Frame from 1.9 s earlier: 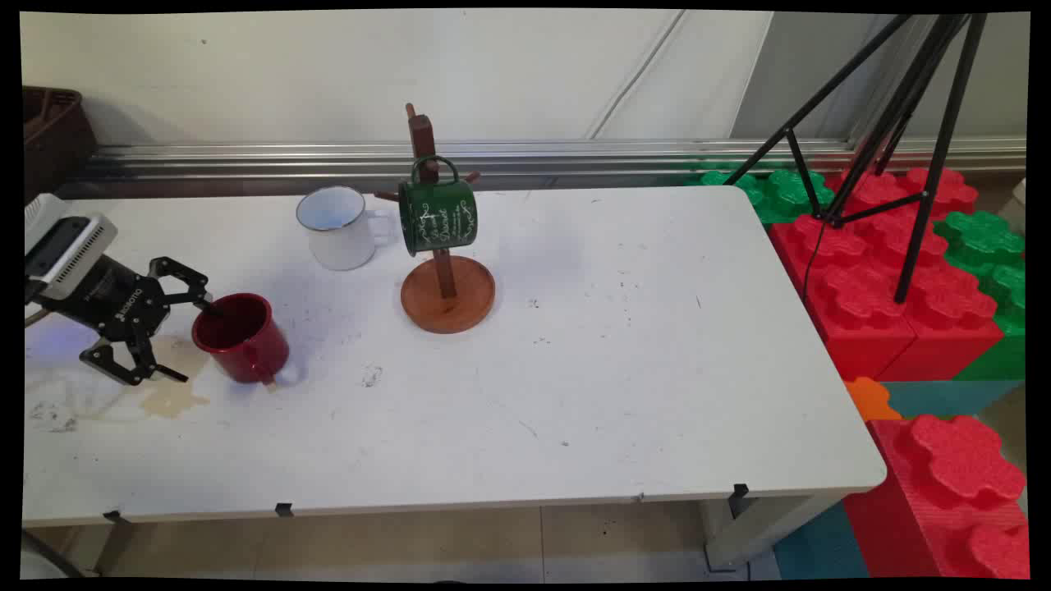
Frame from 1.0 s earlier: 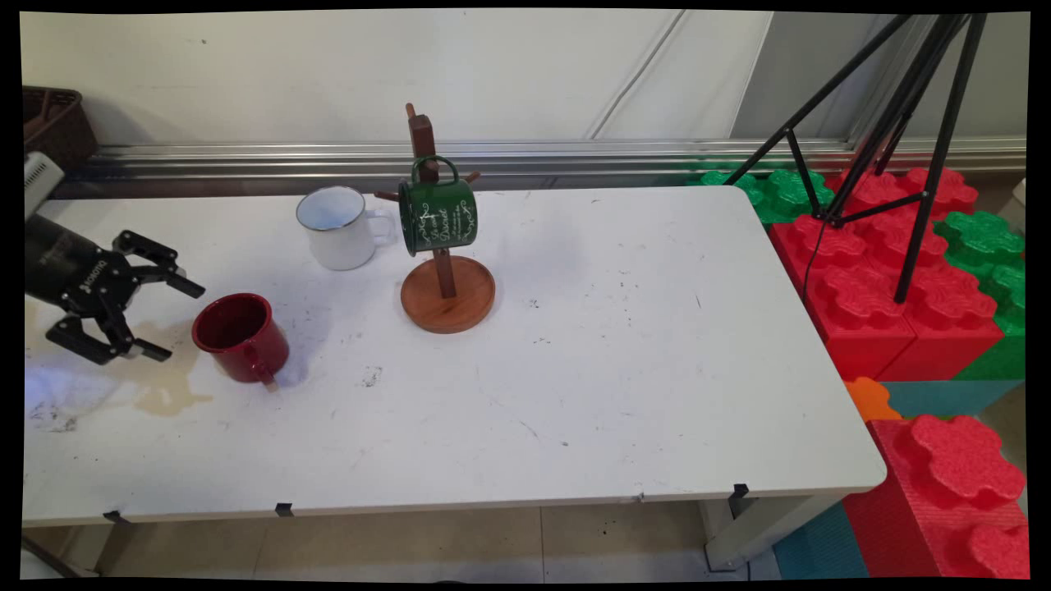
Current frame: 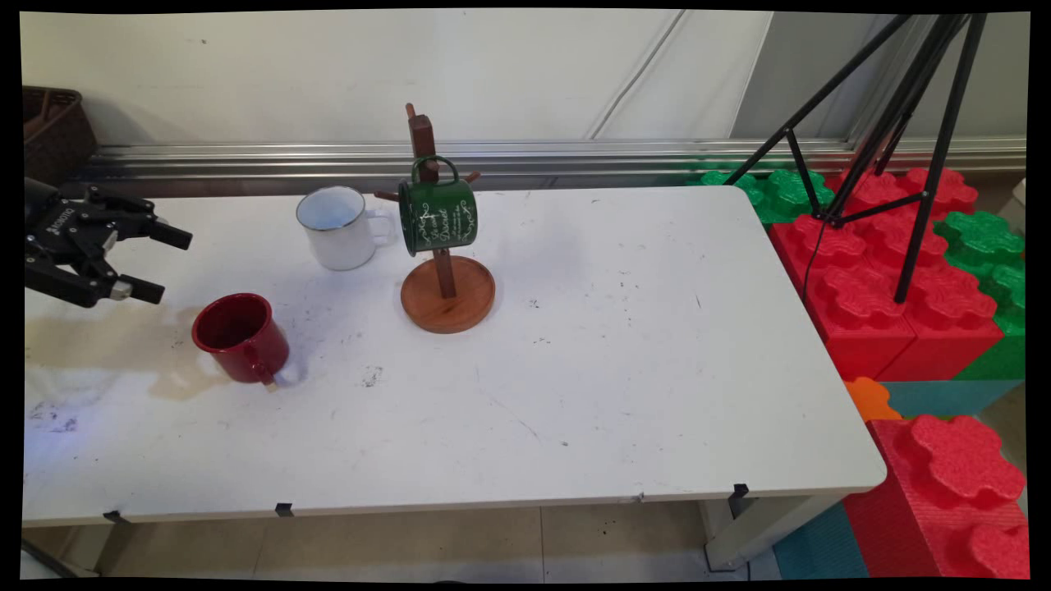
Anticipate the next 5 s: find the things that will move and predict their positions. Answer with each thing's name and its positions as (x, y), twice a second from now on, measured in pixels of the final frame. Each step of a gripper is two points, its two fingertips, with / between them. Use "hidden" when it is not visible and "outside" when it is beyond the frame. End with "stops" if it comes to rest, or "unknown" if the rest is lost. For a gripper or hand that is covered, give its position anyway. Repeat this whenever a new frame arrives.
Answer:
robot gripper: (189, 241)/(161, 295) (202, 232)/(175, 283) (215, 222)/(190, 271) (230, 213)/(207, 259) (278, 208)/(261, 252) (327, 207)/(315, 250) (365, 208)/(357, 250) (404, 209)/(396, 248) (430, 209)/(425, 248) (441, 210)/(438, 251) (448, 221)/(449, 246)

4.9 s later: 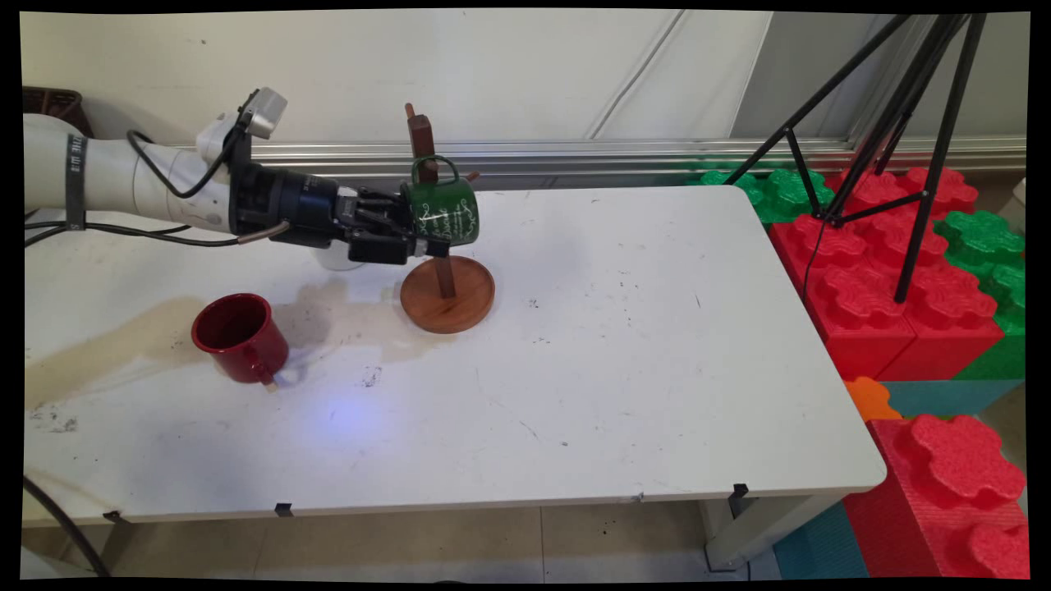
green mug: (442, 210) (443, 212) (440, 212) (431, 215) (413, 220) (376, 227) (328, 230) (283, 229) (251, 228) (232, 227) (220, 232)
robot gripper: (447, 217)/(448, 248) (450, 233)/(451, 240) (445, 231)/(447, 238) (434, 236)/(434, 243) (415, 244)/(414, 252) (376, 252)/(373, 260) (325, 255)/(322, 263) (278, 256)/(275, 264) (246, 254)/(241, 263) (225, 252)/(220, 260) (213, 255)/(208, 263)

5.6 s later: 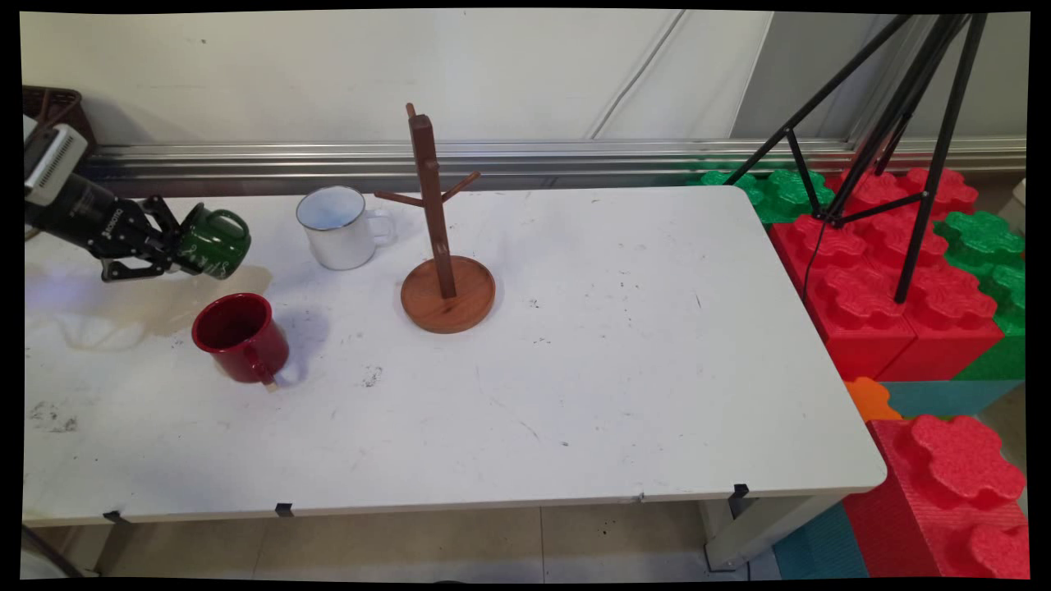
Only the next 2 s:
green mug: (212, 241) (218, 257) (225, 266) (226, 271) (225, 276)
robot gripper: (204, 263)/(199, 269) (209, 278)/(204, 283) (214, 287)/(209, 293) (217, 279)/(205, 302) (219, 265)/(199, 310)

